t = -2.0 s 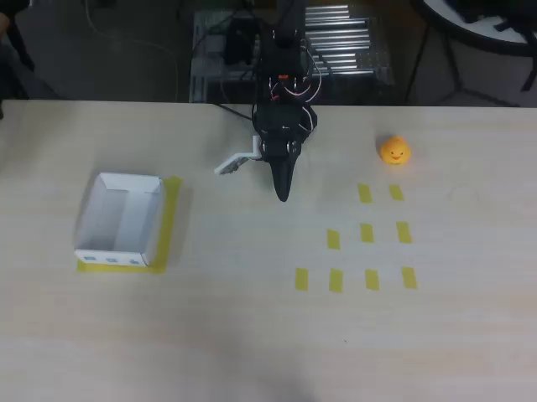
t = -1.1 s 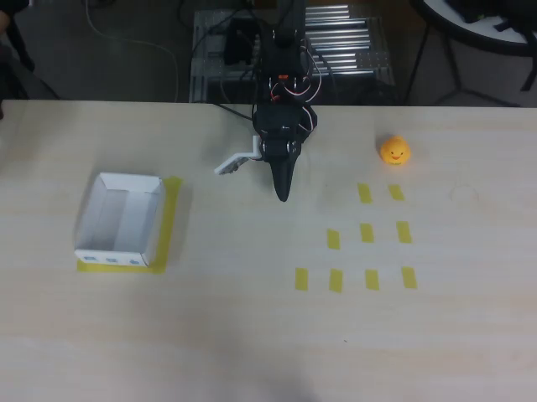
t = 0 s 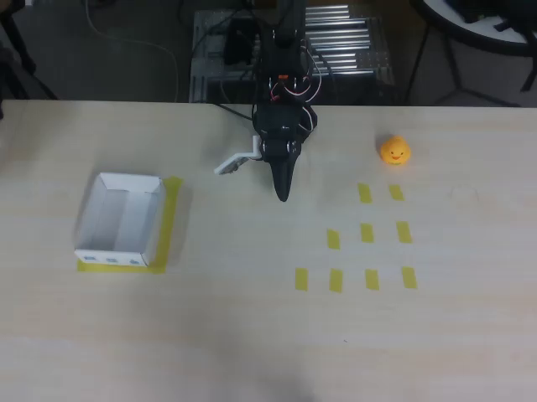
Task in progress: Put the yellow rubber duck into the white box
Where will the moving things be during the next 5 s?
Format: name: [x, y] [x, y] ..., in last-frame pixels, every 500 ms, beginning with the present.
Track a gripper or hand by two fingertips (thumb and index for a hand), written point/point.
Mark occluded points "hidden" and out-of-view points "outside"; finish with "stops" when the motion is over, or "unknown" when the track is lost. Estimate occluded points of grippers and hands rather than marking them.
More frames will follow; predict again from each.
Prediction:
human hand: outside outside outside outside outside outside outside [19, 109]/[48, 110] [29, 109]/[63, 113] [30, 114]/[64, 118] [27, 119]/[61, 124]
gripper: [284, 203]/[284, 203] [284, 203]/[284, 203] [285, 200]/[285, 200] [299, 176]/[299, 176] [336, 172]/[348, 175] [360, 150]/[409, 159] [372, 139]/[424, 147] [375, 141]/[421, 149] [379, 138]/[420, 145] [385, 141]/[425, 146] [377, 144]/[419, 151]

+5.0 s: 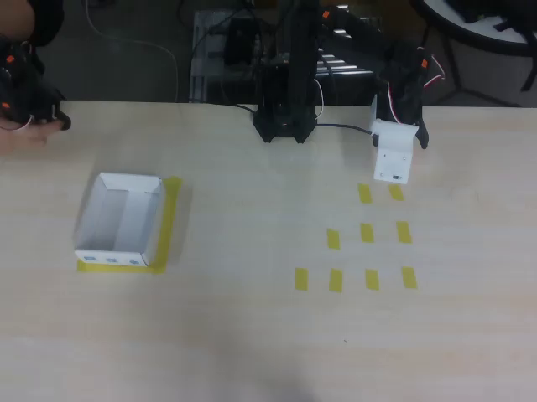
yellow rubber duck: hidden [395, 151] [395, 151] hidden [388, 152] hidden [353, 150] [248, 154] [173, 168] [114, 181] [118, 193]
gripper: [377, 144]/[419, 151] [373, 147]/[413, 155] [374, 150]/[412, 157] [375, 153]/[393, 156] [389, 147]/[401, 150] [419, 139]/[432, 141] [355, 162]/[363, 165] [233, 163]/[231, 165] [136, 178]/[128, 180] [112, 183]/[102, 186] [111, 197]/[103, 201]

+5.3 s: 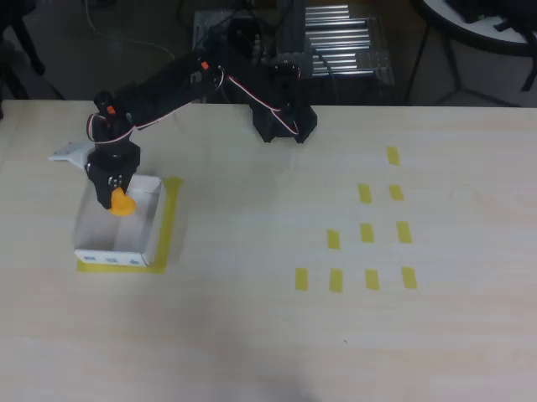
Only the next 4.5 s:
yellow rubber duck: [121, 202] [120, 213] stops
gripper: [118, 201]/[111, 207] [120, 202]/[96, 222] [132, 204]/[129, 206] [202, 177]/[202, 177] [283, 179]/[283, 179] [295, 195]/[295, 195] [295, 198]/[295, 199] stops

